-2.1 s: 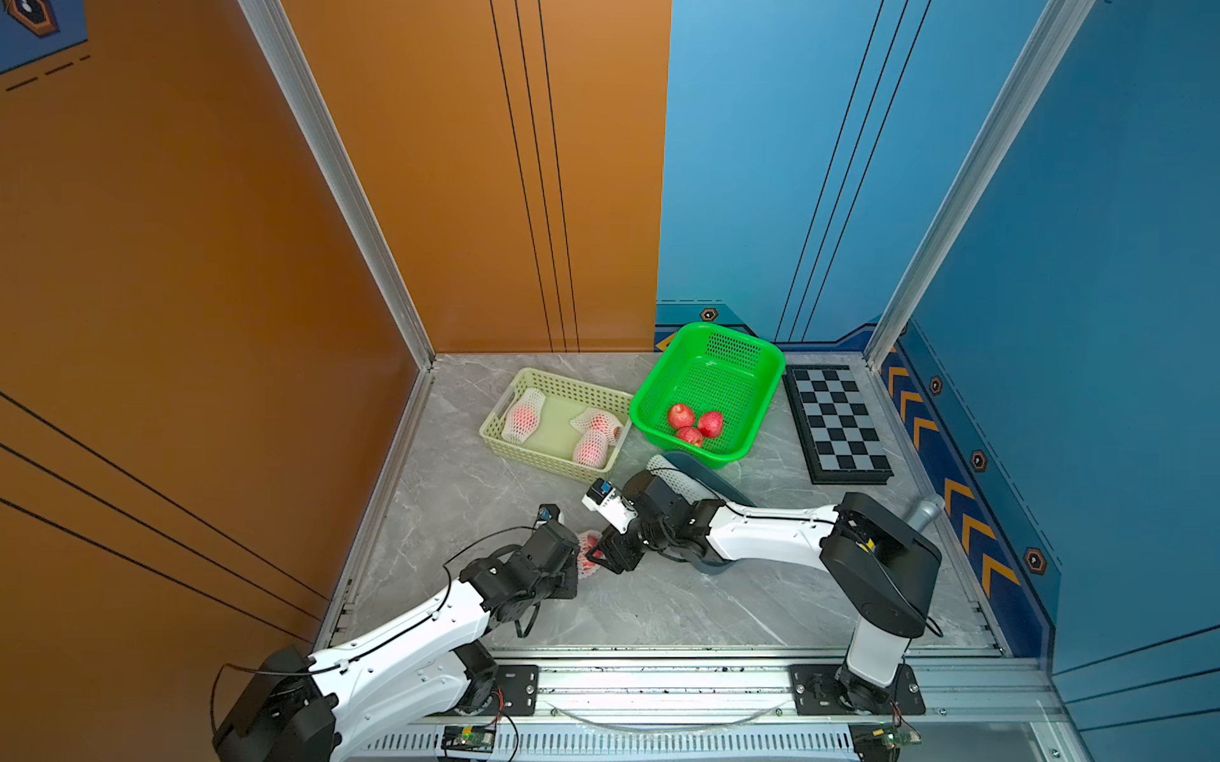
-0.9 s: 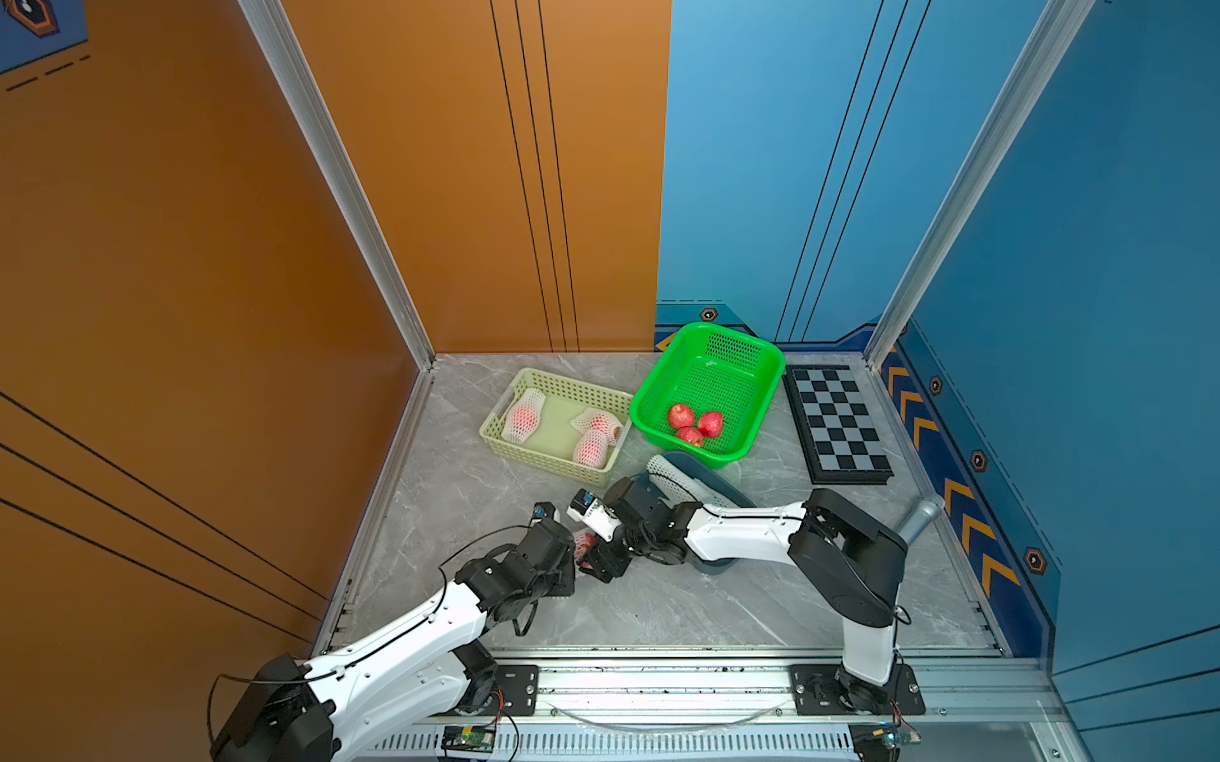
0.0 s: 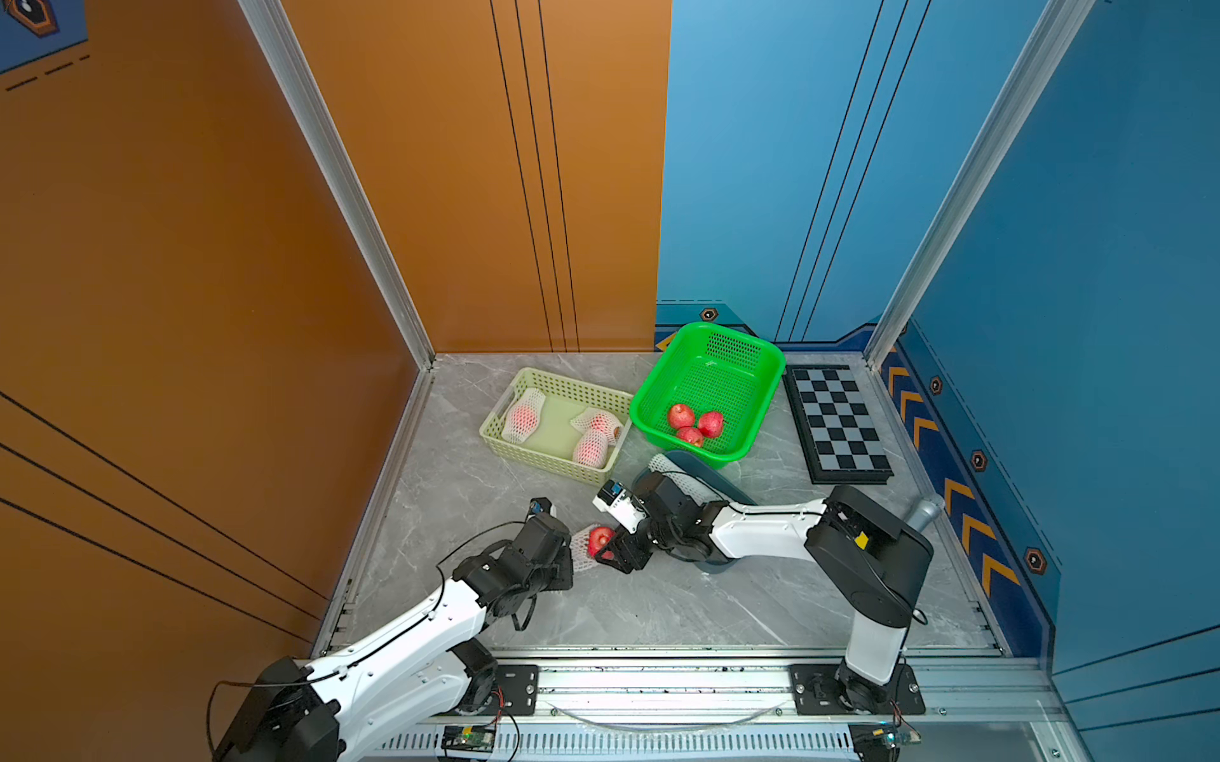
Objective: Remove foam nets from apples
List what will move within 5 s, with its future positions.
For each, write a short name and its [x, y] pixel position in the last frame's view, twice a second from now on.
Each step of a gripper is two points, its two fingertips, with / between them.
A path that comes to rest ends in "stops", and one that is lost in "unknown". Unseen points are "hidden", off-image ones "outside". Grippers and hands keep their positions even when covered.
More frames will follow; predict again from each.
red apple: [600, 541] [608, 521] [650, 465] [683, 422] [697, 398] [696, 377] stops
white foam net: [579, 549] [583, 537] [591, 520] [612, 507] [639, 494] [677, 482] [726, 516] [736, 533] [733, 536] [722, 533] [711, 530]
robot's left gripper: [558, 561]/[565, 561] [558, 554]/[568, 554] [569, 532]/[580, 531] [587, 516]/[599, 517] [617, 500]/[628, 503] [654, 485]/[665, 490] [703, 507]/[710, 518] [710, 514]/[721, 538] [702, 504]/[722, 548] [674, 490]/[698, 536] [669, 478]/[697, 522]
robot's right gripper: [597, 558]/[613, 537] [597, 545]/[613, 523] [643, 474]/[661, 466] [683, 417]/[709, 413] [688, 400]/[716, 395] [693, 405]/[727, 398] [748, 399]/[793, 401] [760, 412]/[806, 417] [748, 437]/[791, 438] [730, 483]/[773, 475] [709, 529]/[752, 512]

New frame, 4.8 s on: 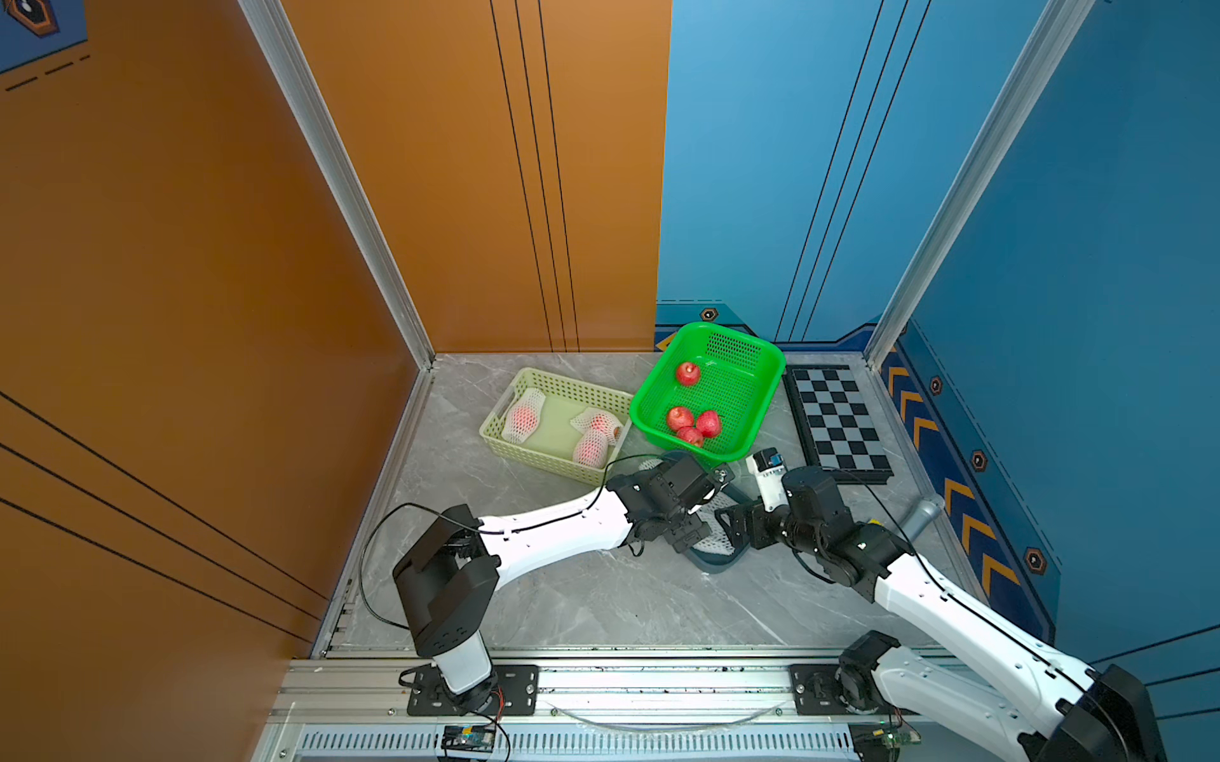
red apple: [591, 450] [591, 450] [591, 450] hidden [591, 450] [591, 450] [591, 450] [591, 450] [593, 439] [595, 449] [597, 508]
white foam net: [591, 450] [591, 450] [591, 450] hidden [591, 450] [591, 450] [591, 450] [591, 450] [593, 439] [595, 447] [597, 504]
robot's left gripper: [668, 480]/[695, 524] [662, 466]/[693, 507] [635, 447]/[674, 479] [593, 421]/[638, 435] [581, 420]/[619, 424] [580, 434]/[609, 435] [577, 447]/[599, 448] [587, 444]/[589, 444] [582, 426]/[583, 426] [585, 435]/[586, 436] [594, 496]/[595, 497]
robot's right gripper: [716, 515]/[758, 501] [719, 531]/[765, 516] [720, 529]/[766, 515] [733, 507]/[781, 497] [742, 497]/[787, 489] [737, 491]/[780, 483] [733, 486]/[776, 477] [730, 478]/[772, 469] [721, 470]/[761, 460] [687, 436]/[723, 429] [665, 447]/[699, 435]

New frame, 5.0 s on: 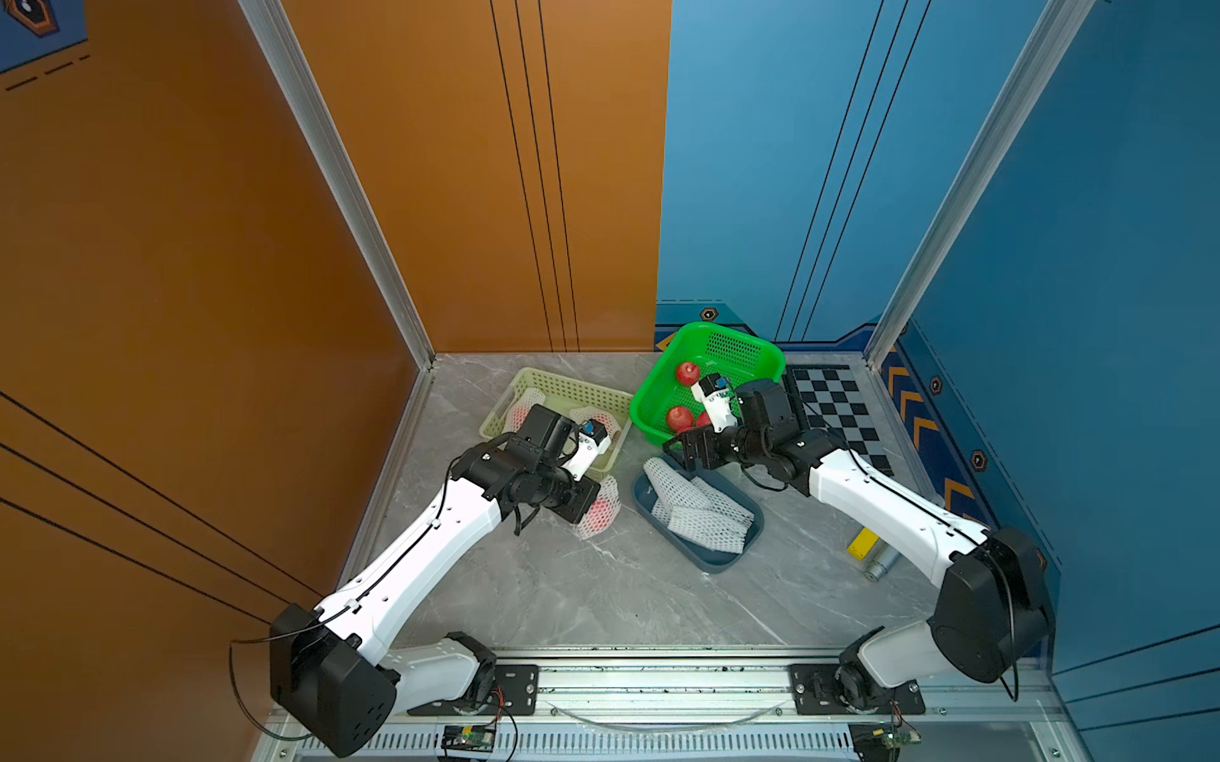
red apple: [597, 512] [594, 527] [590, 536] [586, 545] [583, 560] [588, 568] [599, 571] [595, 570] [596, 574] [587, 569] [581, 566]
white foam net: [597, 509] [594, 524] [590, 533] [585, 542] [581, 558] [588, 566] [600, 570] [595, 570] [596, 574] [588, 569] [582, 566]
robot's left gripper: [594, 499]/[595, 499] [592, 512]/[593, 513] [585, 522]/[586, 523] [580, 533]/[581, 534] [578, 543]/[583, 545] [568, 547]/[590, 550] [550, 544]/[584, 544] [559, 549]/[590, 547] [582, 558]/[590, 557] [561, 555]/[562, 555] [557, 558]/[558, 558]
robot's right gripper: [665, 447]/[699, 435] [655, 452]/[691, 437] [657, 461]/[694, 444] [646, 497]/[680, 475] [627, 532]/[658, 502] [623, 543]/[645, 520] [601, 546]/[622, 524] [603, 548]/[625, 523] [622, 551]/[643, 524] [628, 558]/[643, 535] [613, 556]/[617, 549]

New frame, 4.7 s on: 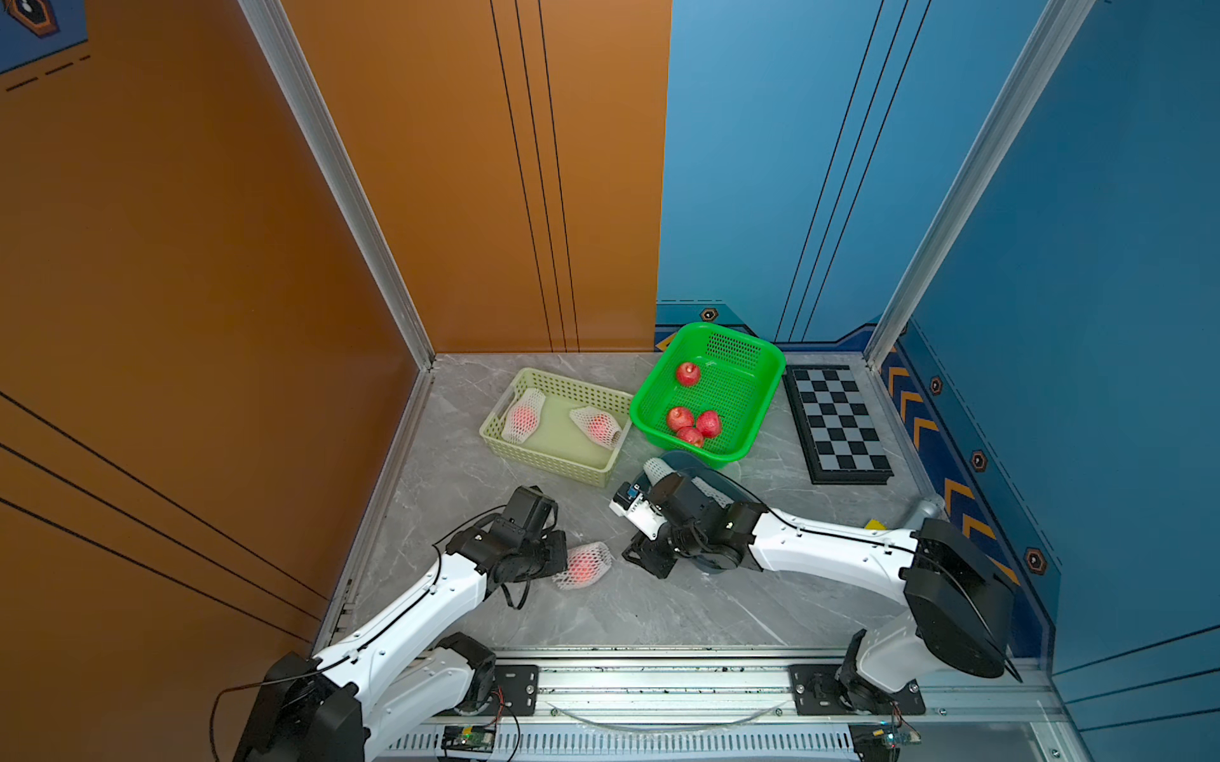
red apple: [581, 566] [580, 566] [579, 567] [578, 568] [581, 567] [587, 563] [595, 557] [602, 556] [613, 530] [658, 466] [693, 416]
robot's right gripper: [624, 556]/[634, 543] [603, 552]/[607, 546] [590, 558]/[598, 545] [586, 564]/[597, 547] [582, 575]/[594, 554] [581, 573]/[592, 556] [598, 566]/[610, 550] [601, 565]/[613, 549] [606, 554]/[619, 537] [652, 464]/[668, 454] [698, 412]/[717, 407]

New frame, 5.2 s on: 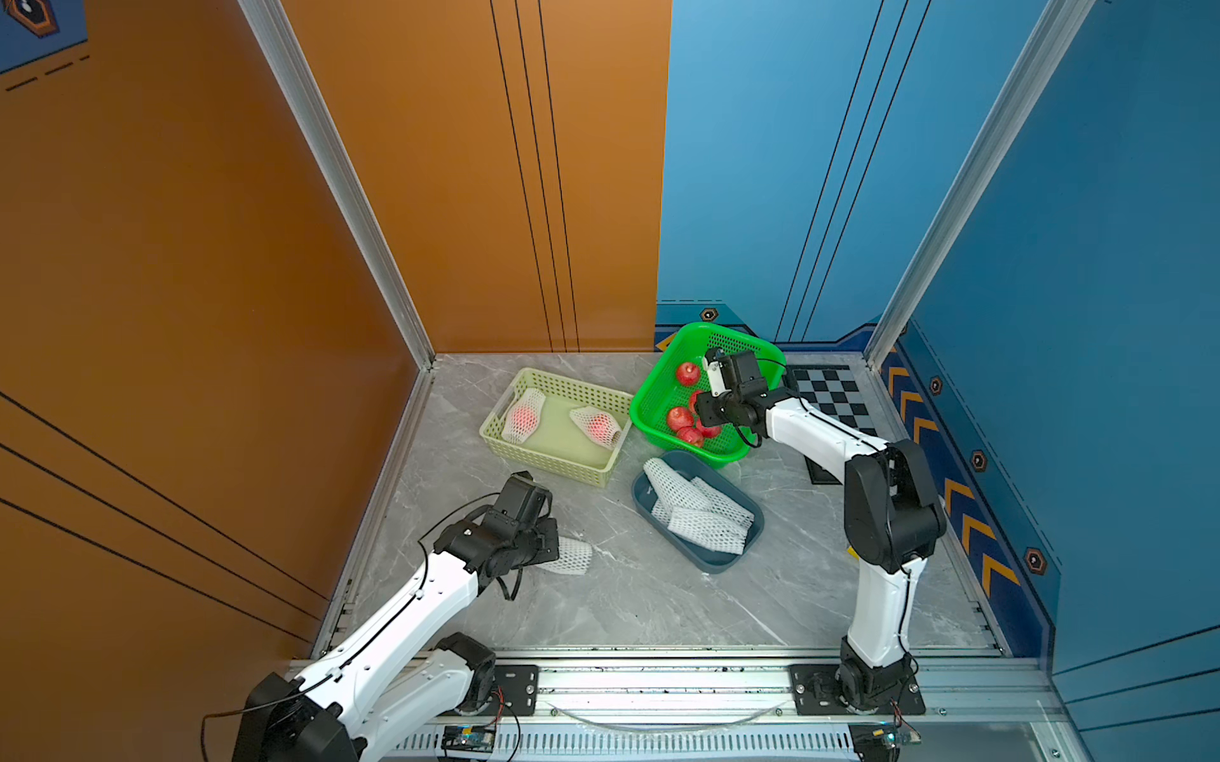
red apple: [700, 404] [690, 402] [678, 404] [677, 397] [687, 392] [684, 394] [673, 396] stops
white foam net: [564, 556] [575, 549] [612, 520] [661, 491] [699, 480] [712, 486] [712, 497] [706, 506] stops
robot's left gripper: [546, 541]/[547, 541] [550, 537]/[551, 537] [596, 500]/[597, 500] [648, 465]/[649, 466] [686, 469]/[687, 469] [706, 464]/[707, 464] [703, 476]/[705, 476] [692, 478]/[702, 479] [665, 457]/[693, 459] [625, 443]/[663, 444] [593, 436]/[633, 435]
robot's right gripper: [697, 406]/[716, 402] [684, 405]/[704, 400] [682, 410]/[711, 402] [705, 390]/[739, 383] [735, 431]/[774, 422] [747, 444]/[789, 434] [718, 476]/[724, 474] [701, 498]/[706, 497] [702, 503]/[709, 501] [700, 483]/[708, 481] [705, 470]/[718, 467]

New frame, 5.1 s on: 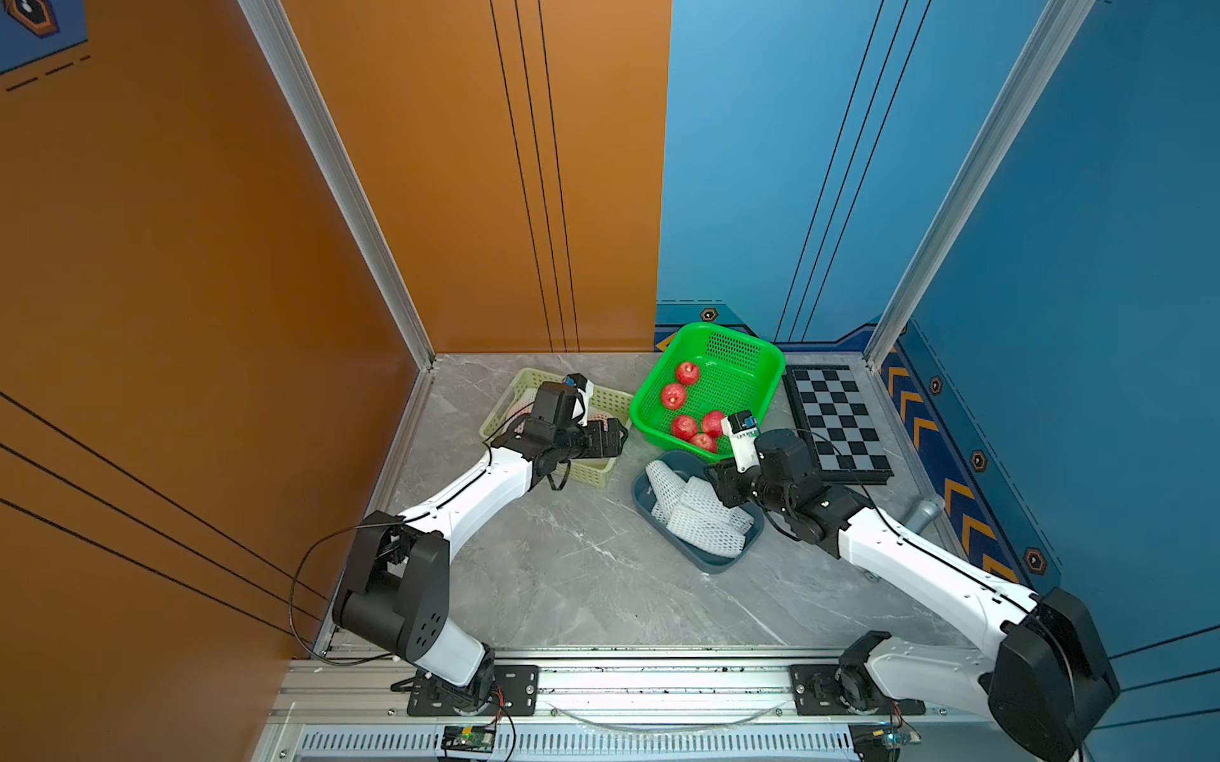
red apple: [599, 425] [599, 425] [599, 425] [599, 425] [602, 426] [595, 421] [584, 427] [580, 501] [570, 566] [565, 566] [560, 566]
white foam net: [597, 425] [597, 425] [597, 425] [597, 425] [600, 426] [594, 419] [582, 425] [578, 498] [570, 564] stops
robot's left gripper: [587, 435]/[626, 434] [576, 431]/[604, 426] [571, 419]/[596, 410] [572, 418]/[593, 405] [585, 412]/[591, 408] [584, 401]/[585, 400] [564, 391]/[565, 391] [560, 471]/[560, 471] [553, 541]/[553, 540] [537, 549]/[538, 548] [531, 558]/[532, 557]
robot's right gripper: [704, 470]/[722, 464] [705, 470]/[731, 460] [709, 473]/[737, 464] [712, 475]/[740, 465] [714, 477]/[743, 467] [714, 478]/[743, 468] [710, 480]/[738, 470] [646, 527]/[673, 498] [605, 582]/[624, 541] [596, 582]/[602, 570] [586, 580]/[588, 575]

